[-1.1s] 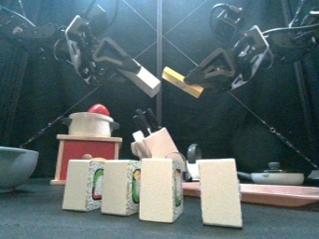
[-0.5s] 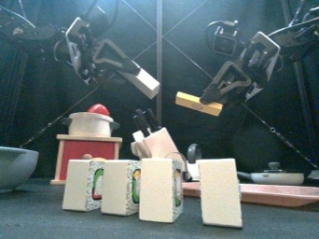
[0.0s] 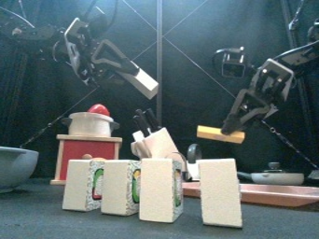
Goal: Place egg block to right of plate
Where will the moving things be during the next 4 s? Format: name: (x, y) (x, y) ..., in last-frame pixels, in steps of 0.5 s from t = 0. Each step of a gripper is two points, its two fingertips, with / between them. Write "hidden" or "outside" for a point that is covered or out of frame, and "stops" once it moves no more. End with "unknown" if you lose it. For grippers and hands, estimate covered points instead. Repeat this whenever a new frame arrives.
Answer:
yellow block: (221, 134) (229, 147) (235, 149) (234, 149) (232, 149) (235, 156) (244, 164) (248, 174) (252, 183)
white box: (139, 80) (138, 81) (137, 82) (137, 82) (136, 83) (136, 84) stops
left gripper: (137, 73)/(126, 82) (136, 74)/(125, 83) (136, 75)/(124, 84) (136, 75)/(124, 84) (135, 77)/(124, 86) (135, 77)/(123, 86) stops
right gripper: (224, 132)/(227, 133) (231, 144)/(237, 144) (235, 146)/(245, 147) (233, 145)/(244, 147) (230, 145)/(242, 147) (233, 152)/(245, 154) (242, 160)/(254, 161) (246, 164)/(257, 167) (250, 168)/(261, 173)

